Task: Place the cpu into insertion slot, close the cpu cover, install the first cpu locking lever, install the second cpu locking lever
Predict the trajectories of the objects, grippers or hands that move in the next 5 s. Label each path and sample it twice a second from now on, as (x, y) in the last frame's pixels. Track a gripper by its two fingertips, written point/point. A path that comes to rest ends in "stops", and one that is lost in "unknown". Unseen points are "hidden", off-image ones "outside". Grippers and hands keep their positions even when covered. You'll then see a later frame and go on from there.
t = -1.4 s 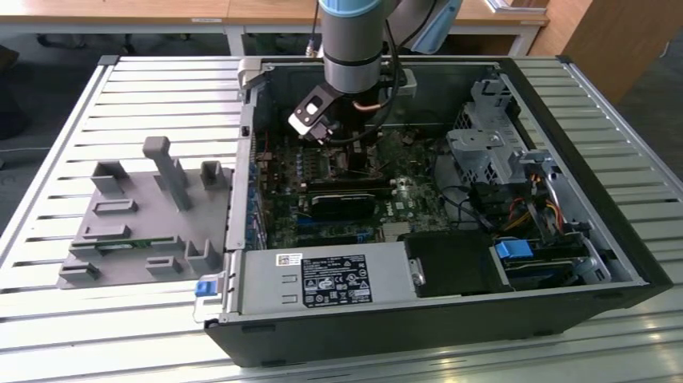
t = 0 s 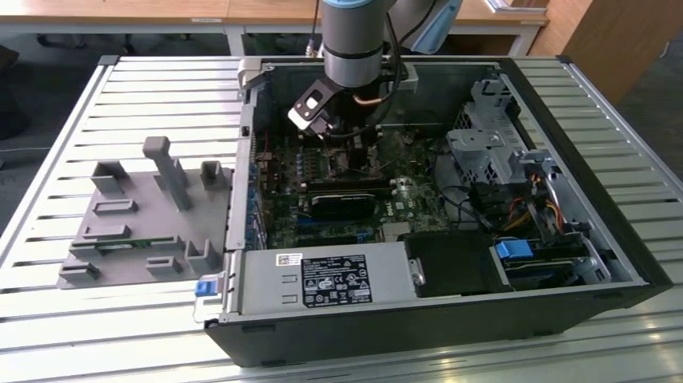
gripper: (353, 178)/(350, 155) (353, 176)/(350, 156) (353, 171)/(351, 161) (352, 167)/(351, 164) (352, 166)/(352, 165) (352, 165)/(352, 165) (352, 165)/(352, 164) stops

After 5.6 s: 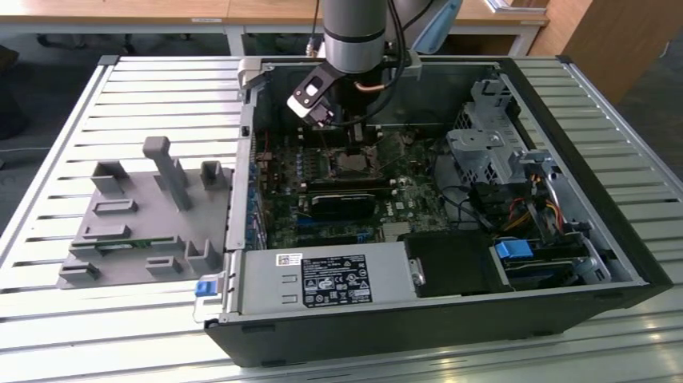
gripper: (352, 160)/(352, 160) (352, 157)/(352, 156) (353, 152)/(353, 152) (353, 150)/(353, 150) (354, 145)/(354, 144) (358, 142)/(357, 142) (365, 142)/(365, 142) (367, 143)/(367, 143) stops

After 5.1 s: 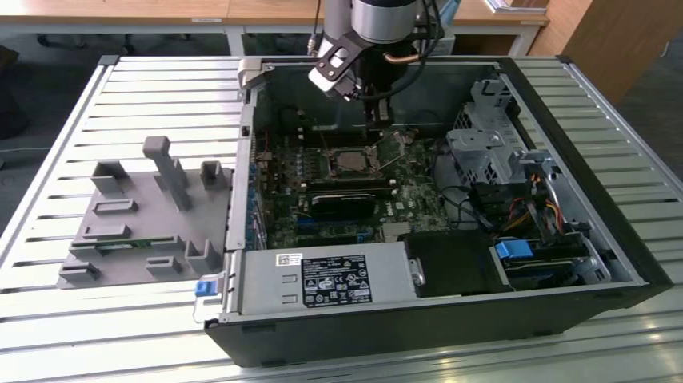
gripper: (371, 145)/(371, 145) (373, 144)/(373, 144) (377, 144)/(377, 144) (381, 144)/(381, 143) (384, 144)/(384, 143) (389, 143)/(389, 143) (393, 142)/(393, 141) (395, 142)/(395, 141) stops

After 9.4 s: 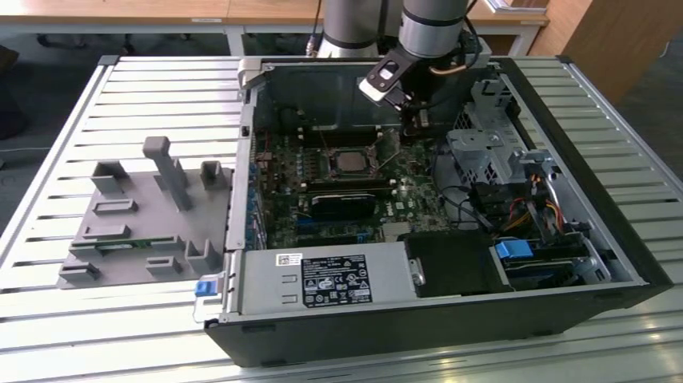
gripper: (404, 148)/(404, 147) (401, 148)/(401, 148) (399, 148)/(399, 148) (398, 148)/(398, 148) (397, 148)/(397, 148) (397, 148)/(397, 148) (396, 148)/(396, 148) (394, 148)/(394, 148) stops

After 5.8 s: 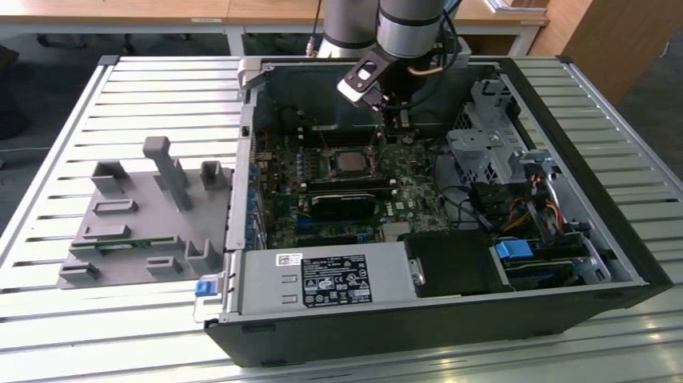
metal CPU socket cover: (377, 145) (376, 144) (375, 144) (375, 144) (374, 144) (372, 145) (365, 150) (358, 156) (351, 162) stops
gripper: (388, 149)/(388, 148) (387, 149)/(386, 148) (386, 149)/(386, 148) (385, 149)/(385, 148) (384, 149)/(384, 149) (383, 149)/(383, 149) (382, 149)/(382, 149) (380, 149)/(380, 149) (378, 150)/(378, 149) stops

